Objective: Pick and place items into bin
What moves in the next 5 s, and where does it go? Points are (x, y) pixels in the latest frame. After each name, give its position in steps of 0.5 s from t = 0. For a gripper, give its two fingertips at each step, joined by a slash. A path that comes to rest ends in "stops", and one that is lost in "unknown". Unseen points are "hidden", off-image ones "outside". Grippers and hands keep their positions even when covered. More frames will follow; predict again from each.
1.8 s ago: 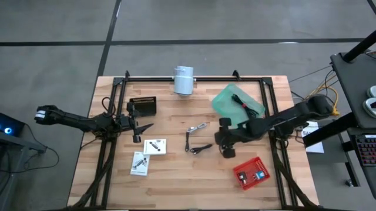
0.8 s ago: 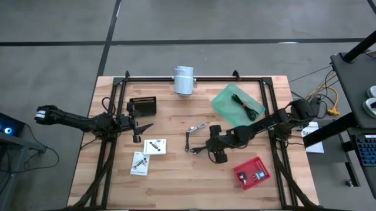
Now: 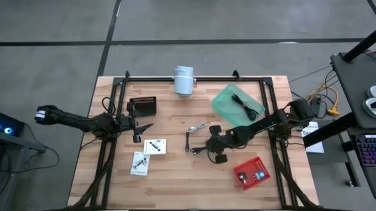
black coiled cable: (201, 149) (202, 149) (220, 115) (229, 108) (230, 114) stops
robot's right gripper: (209, 147)/(209, 145) (209, 146)/(209, 146) (226, 114)/(226, 114) (238, 113)/(238, 113) (238, 113)/(239, 112) (213, 113)/(215, 108) (201, 129)/(200, 124) (195, 131)/(194, 126) (197, 131)/(196, 129) (207, 116)/(207, 116) (225, 98)/(225, 98)

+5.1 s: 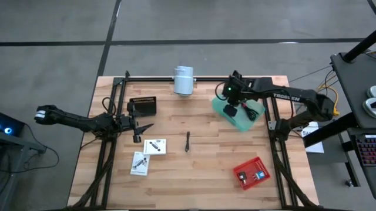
robot's right gripper: (229, 100)/(229, 100) (232, 106)/(233, 104) (212, 112)/(214, 107) (202, 137)/(200, 131) (193, 140)/(190, 135) (189, 148)/(186, 144) (190, 150)/(187, 147) (197, 146)/(197, 145) (210, 119)/(210, 119) (232, 100)/(233, 100) (236, 107)/(237, 105)

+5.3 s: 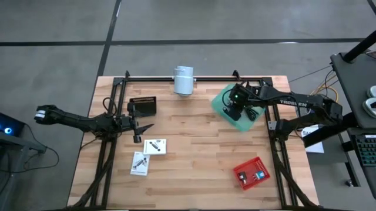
robot's left gripper: (152, 116)/(154, 124) (152, 116)/(154, 124) (152, 116)/(154, 124) (154, 117)/(155, 125) (158, 121)/(159, 129) (164, 129)/(163, 136) (159, 128)/(160, 135) (158, 133)/(159, 140) (160, 135)/(160, 142) stops
robot's right gripper: (233, 106)/(236, 103) (216, 113)/(216, 110) (227, 123)/(227, 122) (229, 121)/(229, 120) stops

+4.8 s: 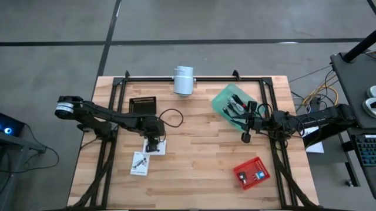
white product box: (154, 147) (154, 147) (153, 148) (154, 144) (154, 140) (154, 134) (150, 121) (145, 108) (144, 105) stops
robot's left gripper: (160, 135)/(160, 142) (160, 136)/(160, 143) (159, 138)/(158, 144) (163, 141)/(162, 142) (163, 137)/(163, 137) (162, 128)/(162, 128) (161, 114)/(161, 114) (150, 98)/(150, 98) stops

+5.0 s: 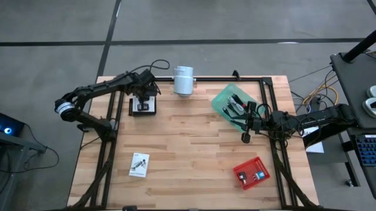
robot's left gripper: (148, 97)/(148, 97) (148, 95)/(148, 97) (149, 90)/(151, 93) (145, 106)/(148, 108) (145, 127)/(148, 129) (149, 152)/(152, 154) (150, 167)/(153, 169) (144, 164)/(148, 165) (145, 165)/(149, 166) (143, 166)/(147, 167) (146, 168)/(147, 169)

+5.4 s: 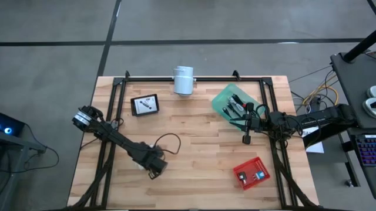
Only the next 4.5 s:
white product box: (145, 159) (160, 138) (156, 112) (148, 104) (146, 105) (146, 104) (146, 104) hidden (146, 104) (146, 104)
robot's left gripper: (151, 164)/(151, 164) (163, 145)/(163, 145) (156, 119)/(156, 119) (148, 109)/(148, 109) (147, 108)/(147, 108) (148, 109)/(148, 110) (150, 107)/(150, 110) (175, 110)/(176, 114) (163, 122)/(163, 126) (155, 125)/(155, 126)

